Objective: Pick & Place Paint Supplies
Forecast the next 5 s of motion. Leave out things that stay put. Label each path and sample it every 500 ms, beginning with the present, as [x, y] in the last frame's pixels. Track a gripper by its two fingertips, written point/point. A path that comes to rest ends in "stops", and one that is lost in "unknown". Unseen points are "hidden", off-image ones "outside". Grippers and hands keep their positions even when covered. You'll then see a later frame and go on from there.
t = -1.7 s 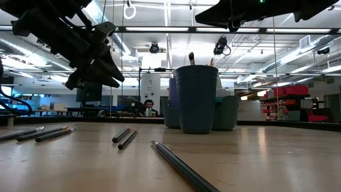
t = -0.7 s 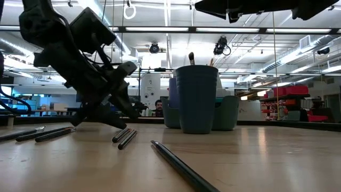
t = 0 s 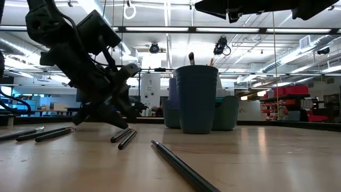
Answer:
black paintbrush with copper ferrule: [121, 134] [122, 134] [122, 134] [123, 134] [123, 134] [118, 132] [125, 121] [141, 70] [176, 14] [191, 41] [196, 70]
robot's left gripper: [125, 129]/[134, 123] [130, 125]/[130, 124] [131, 124]/[135, 121] [128, 127]/[136, 122] [126, 129]/[131, 125] [127, 128]/[129, 126] [143, 111]/[143, 111] [154, 47]/[154, 47] outside [200, 13]/[200, 13] [196, 48]/[197, 47]
robot's right gripper: [196, 7]/[197, 8] [196, 7]/[197, 8] [196, 7]/[197, 9] [196, 7]/[197, 9] [196, 7]/[197, 9] [196, 7]/[197, 9] [196, 9]/[197, 10] [196, 11]/[197, 12] [196, 12]/[197, 13] [201, 26]/[203, 26] [231, 20]/[229, 25]

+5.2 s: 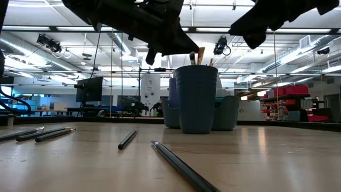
black paintbrush with copper ferrule: [196, 82] [202, 85] stops
black paintbrush with gold ferrule: [43, 133] [43, 133] [43, 133] [43, 133] [52, 127] [74, 110] [110, 81] [185, 11] [198, 54] [205, 88] [205, 88]
robot's left gripper: [196, 51]/[197, 50] [183, 43]/[186, 37] [96, 82]/[102, 80] [70, 122]/[79, 121] [66, 128]/[75, 127] [79, 126]/[80, 126] [138, 64]/[138, 64] outside [208, 17]/[208, 16] [200, 28]/[204, 25] [145, 35]/[150, 30]
robot's right gripper: [233, 28]/[230, 32] [230, 36]/[228, 40] stops

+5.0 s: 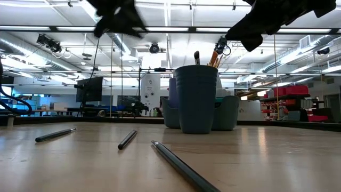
robot's left gripper: [145, 35]/[150, 30] [41, 77]/[48, 77] [5, 92]/[15, 95] outside [17, 125]/[27, 125] outside outside outside outside outside outside

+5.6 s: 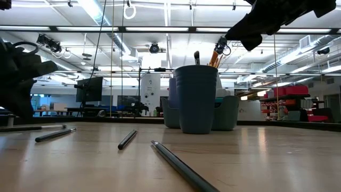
black paintbrush with long silver ferrule: [22, 129] [34, 130] [36, 131] [35, 131] [36, 131] [42, 132] [48, 133] stops
black paintbrush with silver ferrule: [56, 134] [54, 134] [53, 134] [54, 134] [65, 123] [111, 68] [158, 14] [177, 38] [191, 83] hidden hidden
robot's left gripper: [30, 116]/[30, 116] [89, 95]/[92, 93] [79, 116]/[83, 113] [78, 132]/[81, 131] [76, 135]/[77, 135] [129, 79]/[129, 79] outside outside [203, 48]/[204, 48] [201, 56]/[204, 55] [185, 28]/[189, 25]
robot's right gripper: [229, 34]/[227, 38] [228, 32]/[225, 35] [228, 32]/[225, 35] [227, 31]/[225, 35] [227, 32]/[225, 35] [227, 32]/[225, 35] [232, 41]/[230, 44] stops

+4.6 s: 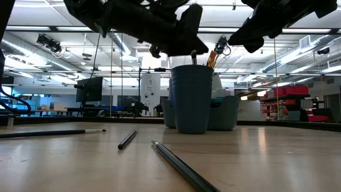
black paintbrush with long silver ferrule: [48, 133] [48, 133] [48, 133] [48, 133] [48, 133] [48, 133] [45, 133] [93, 97] [151, 47] [196, 19] [194, 66]
robot's left gripper: [202, 52]/[206, 51] [177, 33]/[181, 29] [126, 91]/[129, 90] [106, 124]/[109, 122] [102, 129]/[104, 128] [99, 133]/[100, 133] [88, 138]/[89, 138] [128, 103]/[128, 103] outside outside [202, 37]/[202, 37]

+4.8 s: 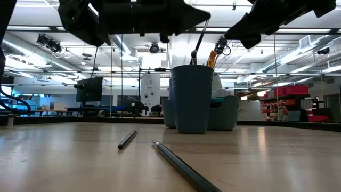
black paintbrush with long silver ferrule: [195, 54] [191, 83] [191, 90] hidden hidden hidden hidden hidden hidden hidden hidden
black paintbrush with copper ferrule: [127, 139] [127, 139] [127, 139] [127, 139] [126, 139] [122, 138] [118, 138] [82, 136] [85, 137] stops
robot's left gripper: [208, 14]/[208, 14] [197, 57]/[198, 57] [190, 60]/[194, 58] [168, 30]/[173, 26] [130, 120]/[137, 118] [130, 130]/[138, 127] [130, 130]/[133, 129] [132, 129]/[133, 129] [137, 126]/[138, 126] [133, 126]/[138, 126] [128, 138]/[132, 140]

